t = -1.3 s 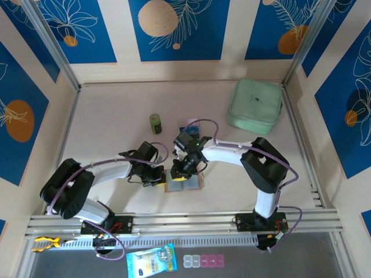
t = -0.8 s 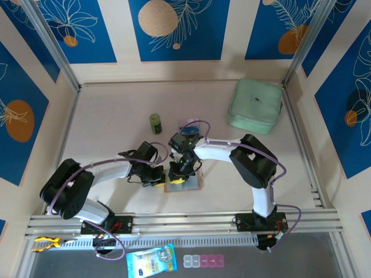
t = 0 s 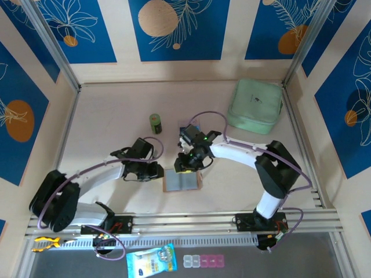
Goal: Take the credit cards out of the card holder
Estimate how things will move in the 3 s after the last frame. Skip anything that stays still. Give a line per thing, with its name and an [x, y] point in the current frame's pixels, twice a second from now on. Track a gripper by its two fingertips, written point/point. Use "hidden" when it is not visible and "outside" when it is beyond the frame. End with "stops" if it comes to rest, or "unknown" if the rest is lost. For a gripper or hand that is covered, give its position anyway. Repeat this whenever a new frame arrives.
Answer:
robot's left gripper: [158, 177]/[162, 176] [126, 161]/[146, 158] [103, 149]/[125, 148] [102, 140]/[123, 139] [107, 136]/[127, 136] [110, 133]/[130, 134] [111, 132]/[131, 134]
robot's right gripper: [178, 171]/[184, 171] [204, 154]/[224, 155] [231, 144]/[252, 145] [241, 132]/[260, 133] [234, 130]/[252, 130] stops

